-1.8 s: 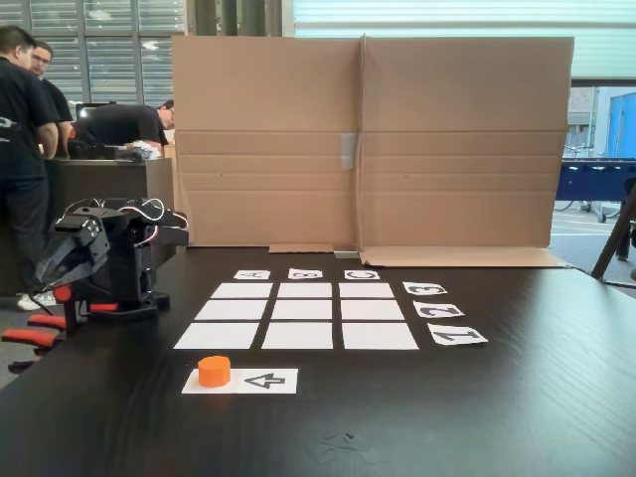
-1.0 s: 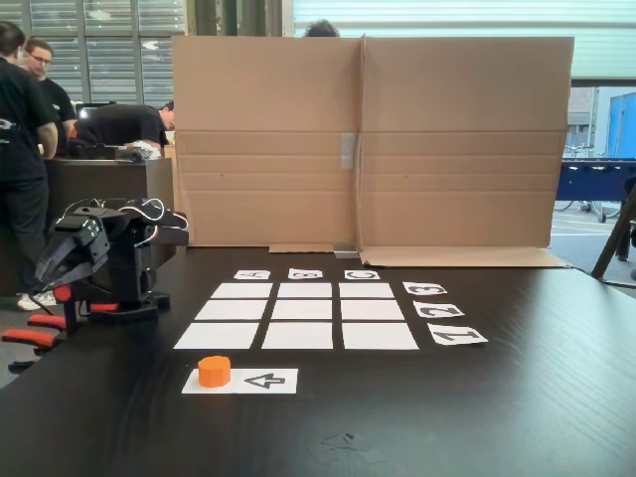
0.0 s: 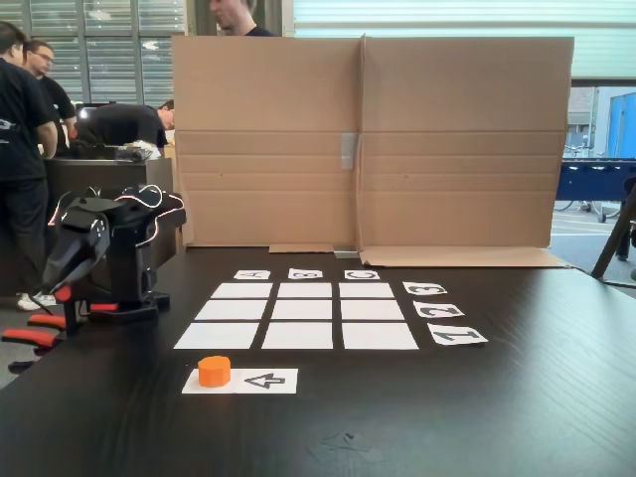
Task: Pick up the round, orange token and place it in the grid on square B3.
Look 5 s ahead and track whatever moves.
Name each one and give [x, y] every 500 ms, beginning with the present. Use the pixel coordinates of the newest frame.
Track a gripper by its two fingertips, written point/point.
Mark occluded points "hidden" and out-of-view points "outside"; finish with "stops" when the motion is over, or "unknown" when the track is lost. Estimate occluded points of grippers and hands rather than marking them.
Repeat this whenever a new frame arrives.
round orange token: [214, 372] [214, 372] [214, 372] [214, 372] [214, 372] [214, 372] [214, 372] [214, 372] [205, 371] [195, 345] [250, 255]
gripper: [43, 295]/[43, 295] [68, 278]/[68, 277] [98, 281]/[120, 279] [112, 304]/[165, 306] [146, 330]/[212, 333] [173, 352]/[237, 359] [184, 363]/[249, 372] [186, 367]/[251, 377] [188, 376]/[205, 378] [180, 364]/[197, 365] [237, 258]/[253, 253]

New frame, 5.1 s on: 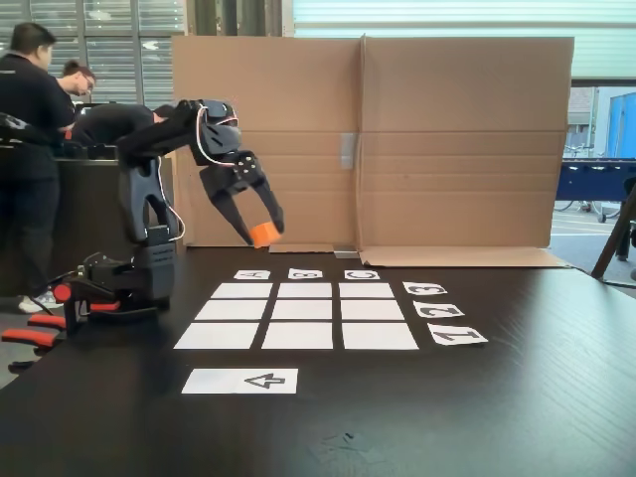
round orange token: [264, 235] [300, 226] [304, 243] [304, 264] [302, 279] [301, 284] stops
gripper: [251, 250]/[267, 244] [296, 232]/[308, 226] [294, 239]/[304, 235] [297, 270]/[308, 267] [292, 284]/[303, 282] [290, 292]/[301, 291] [290, 279]/[326, 270] [282, 232]/[314, 202] [201, 211]/[202, 208] [73, 280]/[73, 280] [46, 299]/[46, 299]

